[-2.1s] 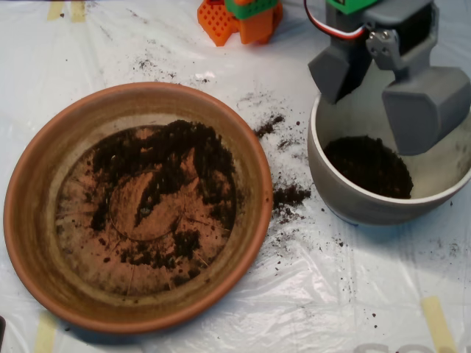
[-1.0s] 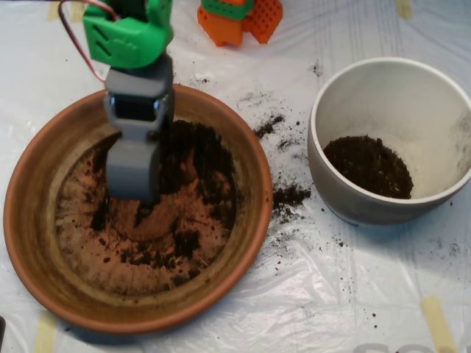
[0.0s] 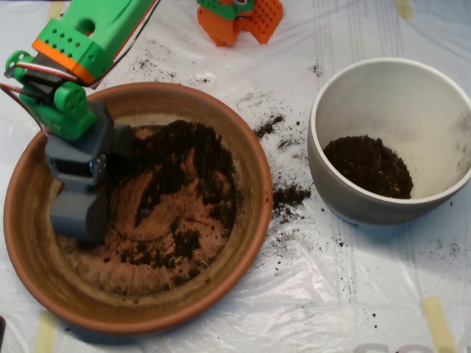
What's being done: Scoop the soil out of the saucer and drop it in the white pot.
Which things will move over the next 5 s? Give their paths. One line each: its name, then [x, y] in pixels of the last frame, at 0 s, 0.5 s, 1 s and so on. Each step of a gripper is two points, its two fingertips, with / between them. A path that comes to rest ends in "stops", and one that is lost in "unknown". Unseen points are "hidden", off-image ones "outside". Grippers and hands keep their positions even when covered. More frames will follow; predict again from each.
gripper: [93, 193]/[111, 143] [98, 179]/[108, 148] [125, 173]/[127, 163] [159, 164]/[159, 164] [206, 161]/[206, 161] [319, 114]/[319, 114] [393, 97]/[348, 82] [373, 110]/[329, 87] [229, 157]/[220, 116] [193, 170]/[186, 114] [197, 174]/[186, 107]

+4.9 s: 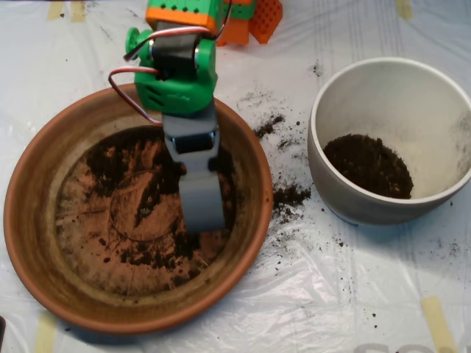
gripper: [195, 172]/[185, 106] [204, 187]/[193, 118] [182, 194]/[180, 127] [181, 199]/[179, 137] [188, 188]/[184, 155] [204, 180]/[202, 175] [216, 164]/[216, 164] [225, 164]/[225, 164] [289, 109]/[289, 109] [378, 121]/[378, 121] [399, 114]/[399, 114]

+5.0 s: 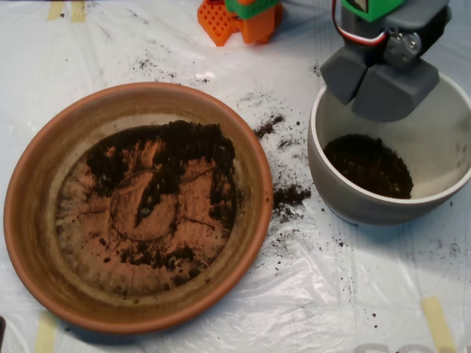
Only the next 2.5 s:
gripper: [399, 114]/[399, 114] [395, 111]/[350, 94] [387, 111]/[333, 89] [302, 84]/[272, 70] [278, 68]/[260, 67] [264, 81]/[254, 84]

